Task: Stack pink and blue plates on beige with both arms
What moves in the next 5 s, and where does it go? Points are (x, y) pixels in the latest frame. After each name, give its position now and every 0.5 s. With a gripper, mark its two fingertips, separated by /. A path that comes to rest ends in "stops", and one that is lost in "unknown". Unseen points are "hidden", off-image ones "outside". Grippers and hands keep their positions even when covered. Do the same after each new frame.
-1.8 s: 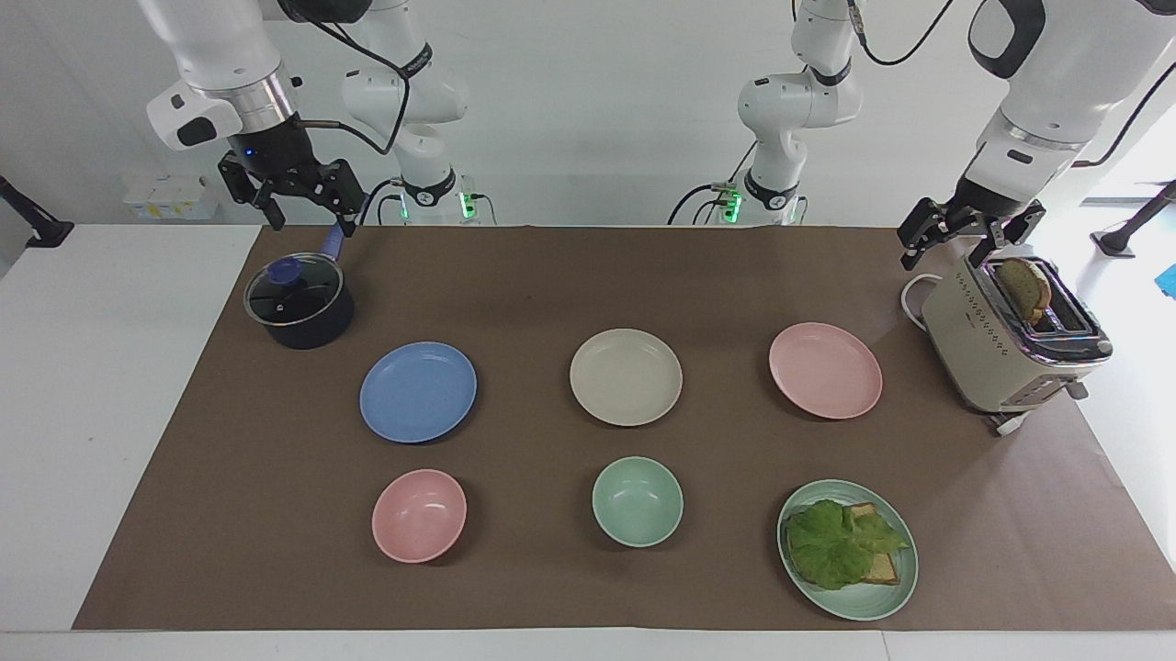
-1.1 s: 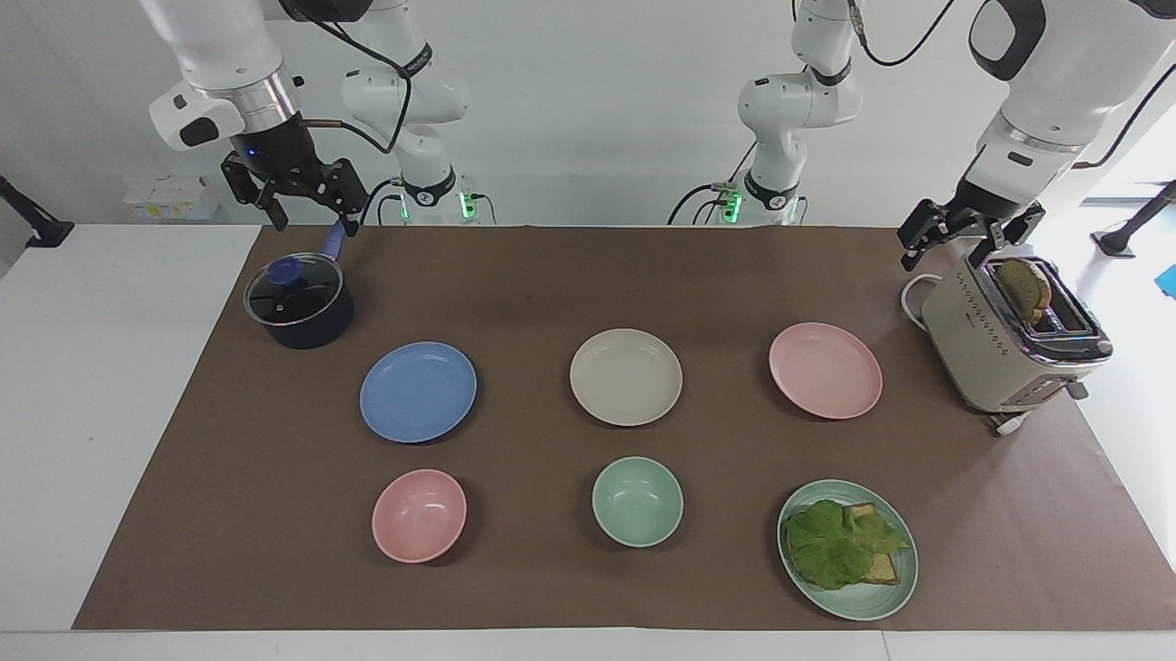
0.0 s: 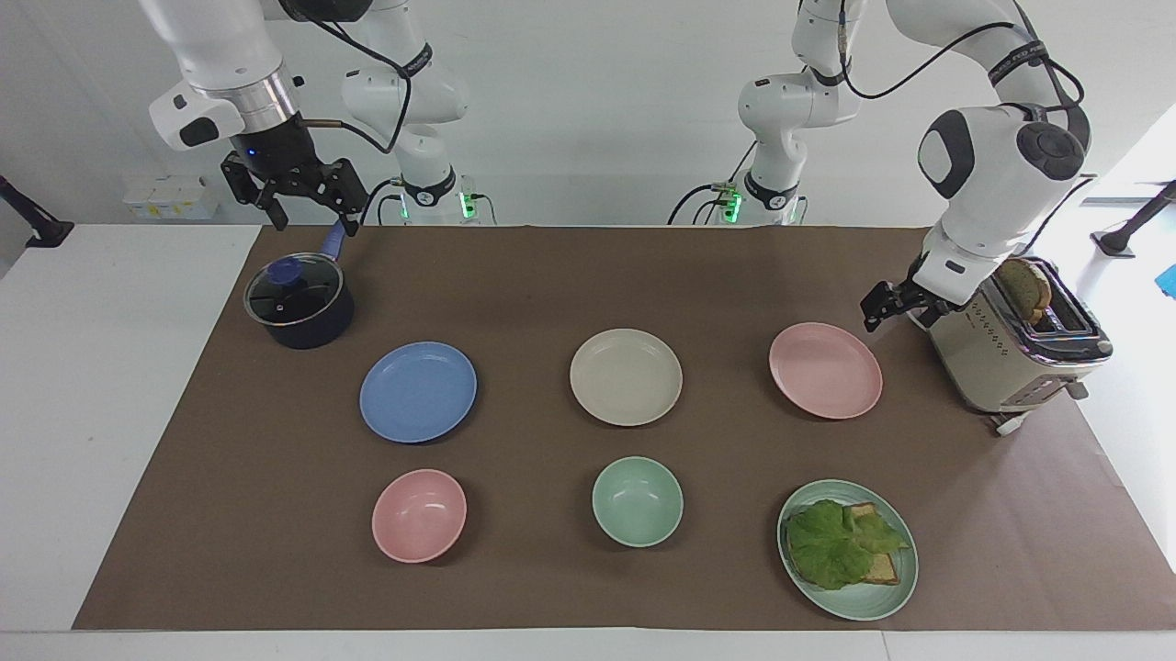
pink plate: (825, 369) (825, 369) (825, 369) (822, 369) (818, 364) (805, 346) (730, 346) (655, 361) (627, 371) stops
robot's left gripper: (872, 327)/(924, 322) (858, 363)/(904, 354) (853, 362)/(895, 351) (847, 356)/(875, 348) (858, 345)/(862, 344) (855, 325)/(857, 324) (788, 324)/(791, 324) (683, 345)/(686, 344) (669, 353)/(688, 350) (762, 382)/(803, 370) (870, 363)/(921, 357)

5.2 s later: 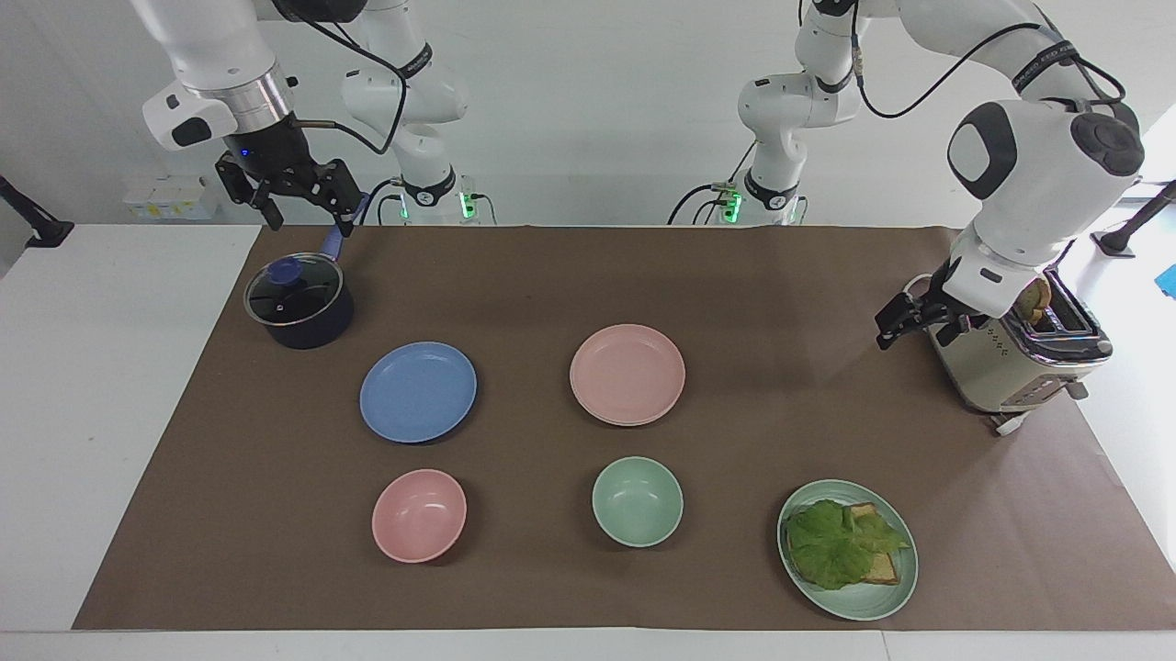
blue plate: (417, 391) (417, 391) (417, 391) (417, 391) (417, 391) (418, 392) (423, 398) (436, 392) (478, 353) (546, 333) (577, 327)
robot's left gripper: (886, 346)/(941, 342) (889, 290)/(949, 288) (905, 284)/(965, 281) stops
robot's right gripper: (280, 225)/(345, 231) (280, 225)/(345, 231) (281, 243)/(346, 248) (311, 338)/(371, 339) (327, 391)/(381, 390) (340, 407)/(381, 402) (369, 406)/(372, 406) (376, 400)/(379, 399) (414, 361)/(417, 360) (490, 341)/(493, 340) (515, 333)/(518, 332)

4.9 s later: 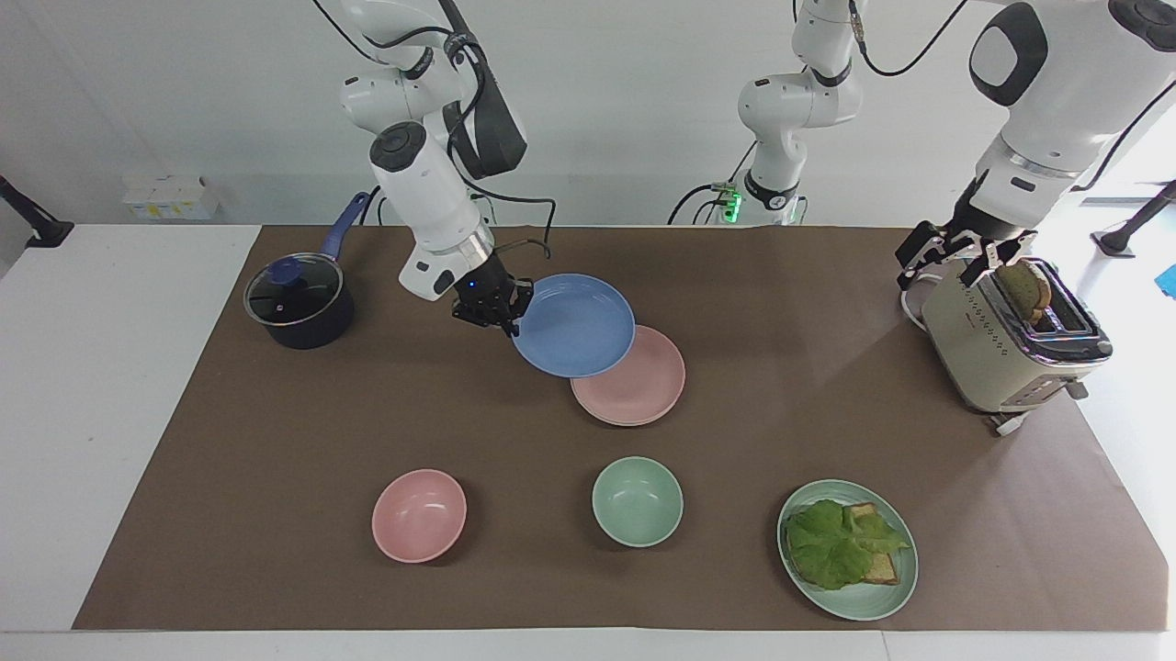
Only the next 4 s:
blue plate: (573, 325) (600, 340) (621, 356) (625, 360) (626, 365) stops
robot's right gripper: (512, 334)/(515, 333) (544, 349)/(546, 348) (563, 363)/(566, 363) (569, 365)/(571, 365) (570, 371)/(572, 370) (569, 373)/(580, 371) (529, 368)/(580, 357) (374, 313)/(433, 312) (288, 239)/(355, 245)

